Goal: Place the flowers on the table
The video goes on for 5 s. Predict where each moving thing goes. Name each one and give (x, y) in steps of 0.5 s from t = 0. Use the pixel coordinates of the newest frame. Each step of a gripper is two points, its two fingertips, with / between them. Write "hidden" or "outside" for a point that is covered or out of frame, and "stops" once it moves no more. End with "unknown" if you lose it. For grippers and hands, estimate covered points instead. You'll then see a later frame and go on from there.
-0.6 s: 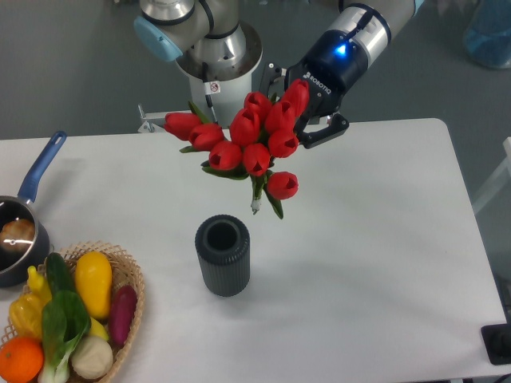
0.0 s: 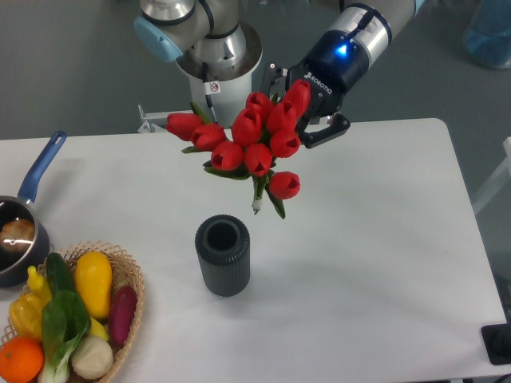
red tulip bouquet: (248, 147) (273, 148) (299, 149) (316, 155) (330, 168) (340, 177) (320, 207) (308, 259) (306, 271) stops
gripper: (274, 158)/(253, 141) (295, 153)/(274, 137) (325, 149)/(302, 135) (334, 157)/(310, 145) (347, 163)/(323, 154) (357, 170)/(335, 162) (342, 191)/(322, 183) (346, 196)/(326, 188) (371, 204)/(326, 183) (397, 184)/(345, 167) (404, 168)/(354, 149)

